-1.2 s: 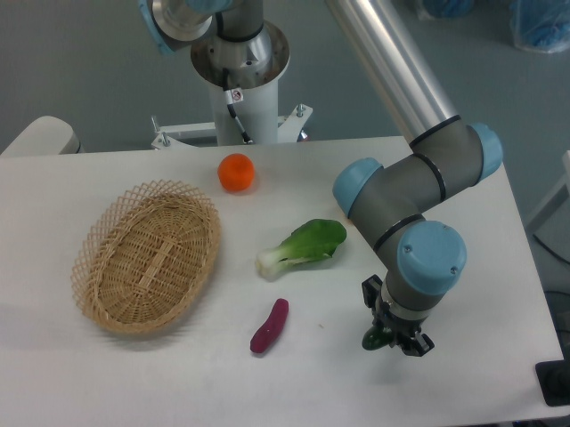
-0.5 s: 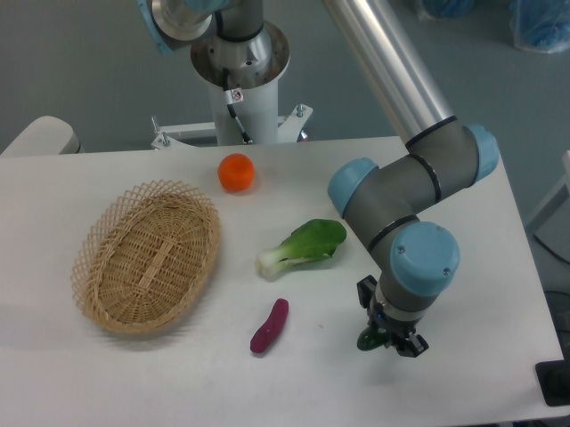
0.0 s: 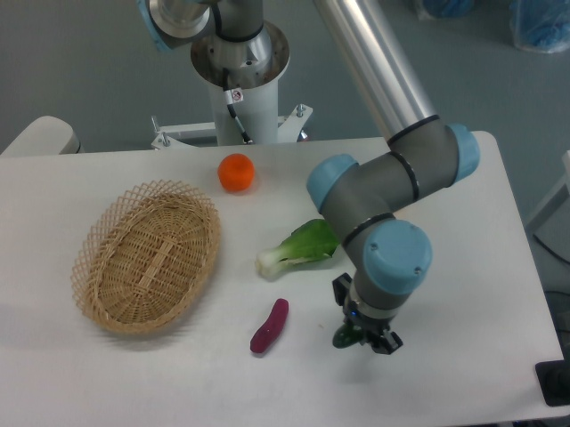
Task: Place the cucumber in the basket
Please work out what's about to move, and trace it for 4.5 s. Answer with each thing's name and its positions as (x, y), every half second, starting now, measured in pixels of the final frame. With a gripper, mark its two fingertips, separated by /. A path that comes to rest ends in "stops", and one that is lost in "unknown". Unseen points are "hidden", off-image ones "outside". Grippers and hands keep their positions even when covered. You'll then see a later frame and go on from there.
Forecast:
dark green cucumber: (369, 320) (308, 293) (244, 265) (200, 251) (172, 250) (153, 254) (153, 261) stops
gripper: (359, 335)/(355, 329) (312, 317)/(308, 312) (227, 277)/(223, 271) (171, 257)/(168, 251) (150, 258)/(147, 253) (140, 269)/(131, 256) (147, 285)/(121, 246) (198, 308)/(166, 270) (299, 315)/(266, 276) (379, 335)/(348, 292)

